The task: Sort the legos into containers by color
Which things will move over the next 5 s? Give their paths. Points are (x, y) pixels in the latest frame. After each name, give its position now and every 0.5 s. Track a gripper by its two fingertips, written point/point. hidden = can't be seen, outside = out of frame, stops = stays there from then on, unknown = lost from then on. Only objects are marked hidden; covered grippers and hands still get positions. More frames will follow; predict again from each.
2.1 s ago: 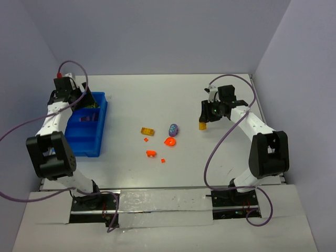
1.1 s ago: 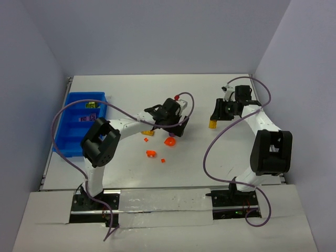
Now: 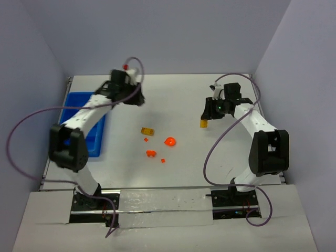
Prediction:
purple oval lego: hidden (87, 110) (83, 115) (83, 115) (83, 115) hidden hidden hidden hidden hidden hidden
yellow lego brick: (204, 123) (192, 121) (192, 122) (191, 122) (181, 120) (157, 118) (150, 118) (151, 121) (150, 123) (149, 123) (99, 117)
robot's left gripper: (138, 101)/(145, 102) (84, 107)/(91, 106) (82, 118)/(89, 117) (78, 116)/(86, 114) (82, 101)/(95, 100) (137, 117)/(143, 119) (147, 119)/(149, 122) (143, 120)/(145, 122) (147, 122)/(148, 125) (149, 123)/(149, 124) (98, 118)/(102, 118)
robot's right gripper: (201, 118)/(207, 117) (189, 117)/(194, 116) (189, 118)/(194, 116) (188, 118)/(193, 117) (180, 118)/(184, 117) (157, 111)/(159, 112) (150, 114)/(151, 114) (150, 116)/(151, 116) (149, 118)/(150, 117) (147, 119)/(148, 118) (160, 106)/(169, 100)

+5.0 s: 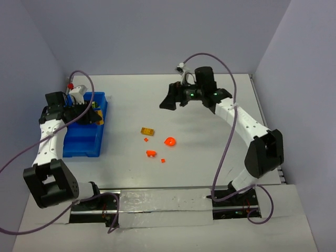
yellow lego brick: (99, 117) (79, 127) (83, 128) (87, 132) hidden (87, 132) hidden (87, 132) stops
yellow lego brick: (148, 131) (148, 131) (148, 131) (148, 131) (148, 131) (148, 131) (148, 131) (148, 131) (148, 131) (148, 130) (106, 121)
robot's left gripper: (98, 118)/(102, 118) (77, 126)/(81, 126) (74, 125)/(83, 125) (80, 98)/(96, 102) (136, 123)/(145, 131) (145, 117)/(146, 129) (145, 121)/(144, 132) (147, 125)/(146, 135) (148, 125)/(147, 133) (148, 128)/(148, 133) (111, 107)/(112, 112)
robot's right gripper: (160, 106)/(169, 100) (183, 109)/(196, 103) (184, 112)/(197, 106) (185, 113)/(198, 107) (189, 112)/(203, 107) (189, 112)/(203, 107) (189, 113)/(202, 108) (189, 115)/(201, 110) stops

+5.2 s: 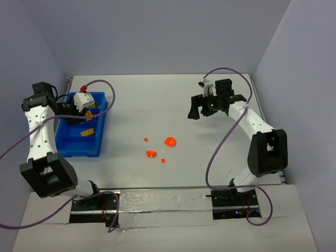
yellow lego brick: (87, 116) (77, 125) (76, 127) (78, 133) hidden (78, 133) hidden hidden hidden (78, 133) (78, 133)
round orange lego: (170, 142) (170, 142) (170, 142) (170, 142) (170, 142) (170, 142) (170, 142) (170, 142) (170, 142) (170, 142) (155, 134)
robot's left gripper: (84, 115)/(87, 120) (74, 124)/(76, 127) (71, 120)/(76, 128) (84, 92)/(95, 105) (139, 100)/(147, 112) (148, 113)/(159, 120) (146, 113)/(158, 120) (165, 134)/(173, 140) (169, 136)/(174, 139) (169, 140)/(172, 141) (160, 134)/(160, 134)
robot's right gripper: (188, 117)/(201, 112) (188, 117)/(201, 113) (188, 117)/(201, 113) (188, 117)/(201, 113) (194, 115)/(208, 111) (201, 112)/(215, 109) stops

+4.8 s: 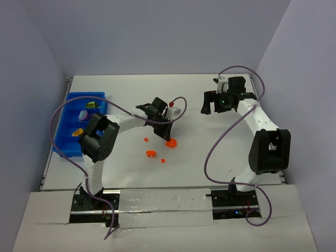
round orange lego: (171, 143) (122, 116) (102, 127) (82, 138) (73, 145) (72, 146) hidden hidden hidden (72, 146) (72, 146)
oblong orange lego: (151, 153) (151, 153) (151, 153) (151, 153) (151, 153) (151, 153) (151, 153) (150, 153) (142, 148) (97, 141) (85, 143)
robot's left gripper: (169, 140)/(169, 140) (120, 114)/(120, 114) (77, 138)/(77, 138) (74, 139)/(74, 139) (72, 135)/(82, 136) (130, 129)/(136, 137) (149, 146)/(152, 153) (151, 148)/(152, 152) (148, 151)/(148, 151) (97, 126)/(97, 126) (89, 143)/(89, 144)
robot's right gripper: (202, 112)/(216, 109) (199, 113)/(212, 110) (191, 115)/(205, 109) (192, 115)/(205, 109) (191, 116)/(205, 110) (192, 116)/(205, 111) stops

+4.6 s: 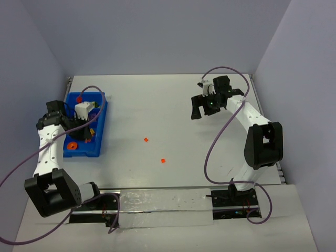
oblong orange lego: (87, 140) (85, 144) (88, 146) (87, 147) hidden hidden hidden hidden hidden (87, 147) (87, 147)
tiny orange square lego: (146, 140) (146, 140) (146, 140) (146, 140) (146, 140) hidden hidden (146, 140) hidden hidden (83, 144)
robot's left gripper: (92, 137)/(92, 137) (88, 142)/(88, 143) (82, 140)/(90, 142) (123, 123)/(131, 129) (141, 135)/(148, 140) (144, 136)/(150, 140) (146, 137)/(149, 140) (147, 138)/(148, 139) (141, 134)/(142, 135) (100, 125)/(101, 125) (84, 141)/(85, 141)

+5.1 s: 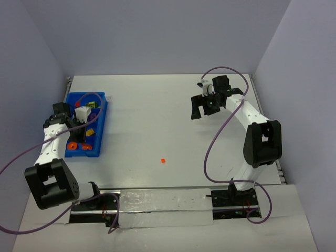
tiny orange square lego: (163, 161) (163, 161) (163, 161) (163, 161) (163, 161) hidden hidden (159, 154) (135, 139) (99, 132) hidden
robot's left gripper: (83, 141)/(85, 142) (78, 131)/(89, 133) (141, 141)/(146, 149) (158, 154)/(161, 162) (160, 155)/(163, 162) (163, 157)/(165, 163) (164, 158)/(165, 161) (163, 155)/(163, 157) (141, 133)/(142, 134) (90, 126)/(91, 126) (85, 140)/(87, 140)
robot's right gripper: (192, 118)/(205, 114) (192, 118)/(205, 114) (193, 118)/(206, 115) (203, 116)/(216, 114) (202, 116)/(215, 115) (202, 116)/(215, 115) (202, 117)/(215, 115) (202, 117)/(215, 115) (202, 117)/(215, 115) (199, 118)/(212, 115) (199, 117)/(212, 115)

